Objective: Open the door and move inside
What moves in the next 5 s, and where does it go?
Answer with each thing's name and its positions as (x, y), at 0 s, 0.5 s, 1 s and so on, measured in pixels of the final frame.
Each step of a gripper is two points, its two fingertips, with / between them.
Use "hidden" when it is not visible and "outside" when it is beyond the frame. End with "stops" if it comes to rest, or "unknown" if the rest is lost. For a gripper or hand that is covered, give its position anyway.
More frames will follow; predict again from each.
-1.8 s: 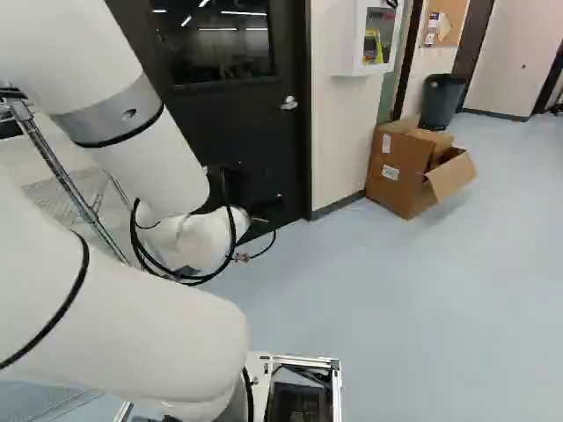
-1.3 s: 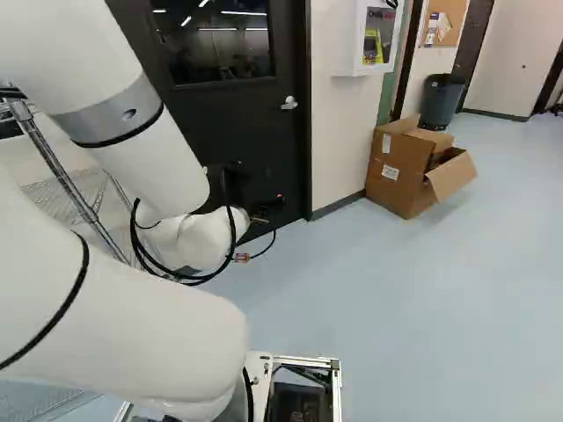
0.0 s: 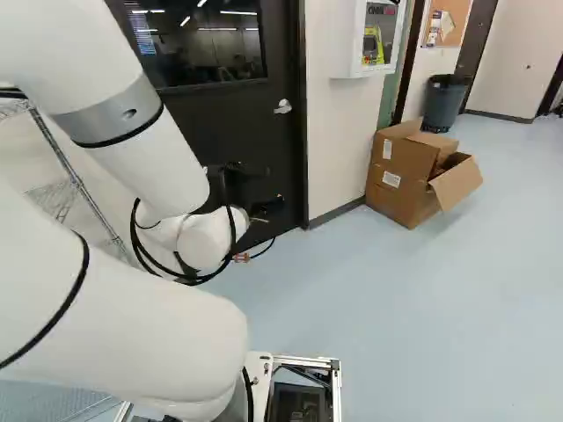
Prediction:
dark door with window and lever handle: (215, 121) (201, 124) (203, 128) (205, 133) (197, 139) (185, 143) (180, 145) stops
black robot gripper: (283, 201)/(249, 198) (283, 201)/(249, 198) (283, 201)/(249, 198) (283, 201)/(249, 198) (283, 201)/(249, 198) (283, 201)/(249, 198) (284, 199)/(250, 195) (285, 191)/(251, 188) (286, 178)/(252, 175) (286, 165)/(252, 161) (285, 152)/(252, 150)

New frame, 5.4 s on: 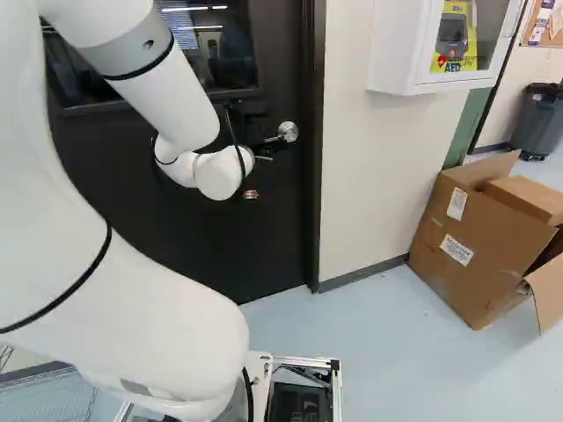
black robot gripper: (285, 142)/(252, 141) (281, 135)/(249, 135) (278, 128)/(246, 130) (280, 132)/(248, 133) (279, 133)/(250, 136) (277, 138)/(253, 141) (278, 146)/(257, 149) (279, 156)/(261, 157) (281, 166)/(263, 167) (280, 175)/(261, 176) (278, 170)/(259, 171)

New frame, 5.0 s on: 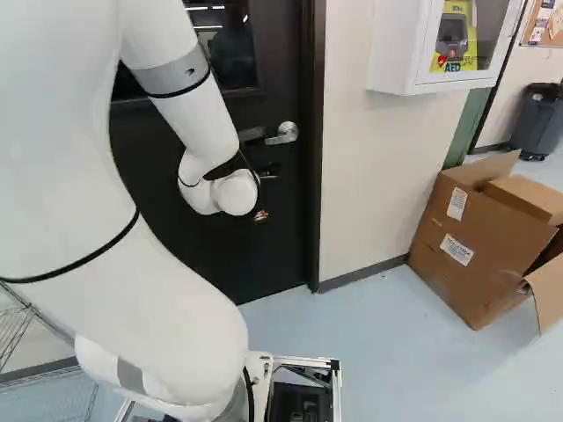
black robot gripper: (278, 170)/(259, 171) (275, 160)/(257, 163) (276, 147)/(256, 151) (280, 135)/(261, 139) (283, 130)/(265, 133) (284, 133)/(267, 136) (285, 142)/(268, 144) (285, 150)/(270, 152) (286, 154)/(270, 155) (284, 151)/(269, 152) (279, 147)/(266, 149)

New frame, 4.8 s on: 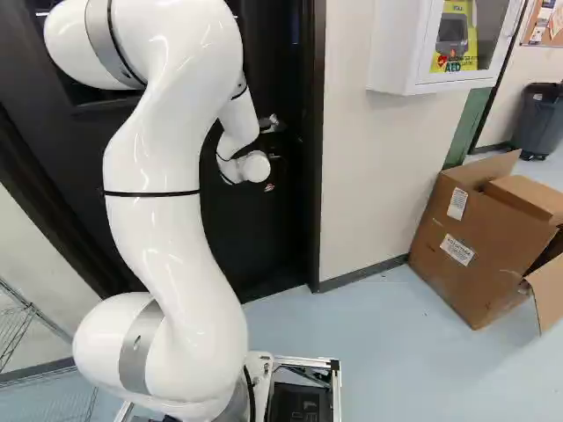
black robot gripper: (281, 149)/(267, 150) (275, 146)/(262, 148) (268, 144)/(255, 146) (263, 144)/(250, 146) (260, 146)/(247, 148) (261, 149)/(247, 151) (263, 154)/(249, 156) (269, 162)/(254, 163) (278, 171)/(261, 171) (288, 181)/(270, 180) (294, 187)/(275, 186)

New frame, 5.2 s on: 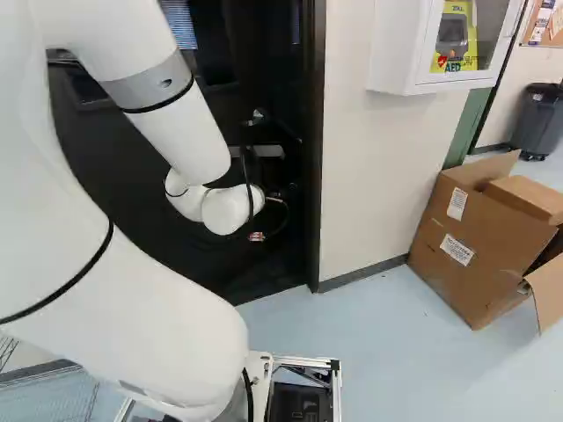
black robot gripper: (296, 189)/(276, 187) (296, 189)/(276, 187) (296, 189)/(276, 187) (296, 189)/(276, 187) (296, 189)/(276, 187) (296, 189)/(276, 187) (291, 187)/(272, 186) (283, 185)/(265, 183) (273, 183)/(256, 181) (264, 181)/(247, 180) (255, 180)/(238, 178)

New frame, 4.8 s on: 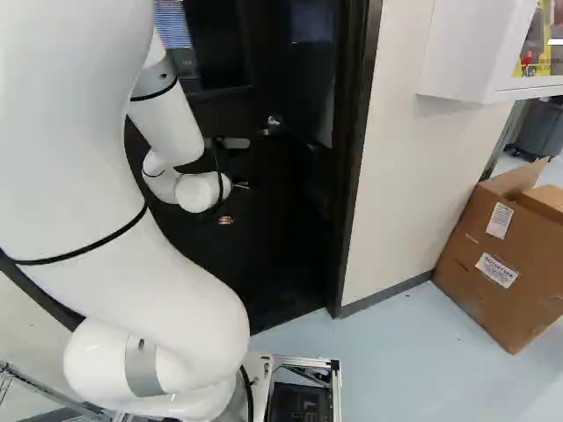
dark door with window and lever handle: (165, 146) (165, 146) (160, 144) (155, 143) (149, 142) (143, 141) (133, 140) (124, 139) (117, 138) (108, 138) (104, 138)
black robot gripper: (259, 180)/(242, 178) (250, 178)/(233, 177) (240, 177)/(224, 175) (229, 177)/(214, 175) (219, 177)/(204, 174) (209, 177)/(195, 174) (197, 176)/(183, 173) (186, 175)/(173, 172) (179, 174)/(166, 171) (172, 173)/(159, 171) (169, 172)/(156, 170)

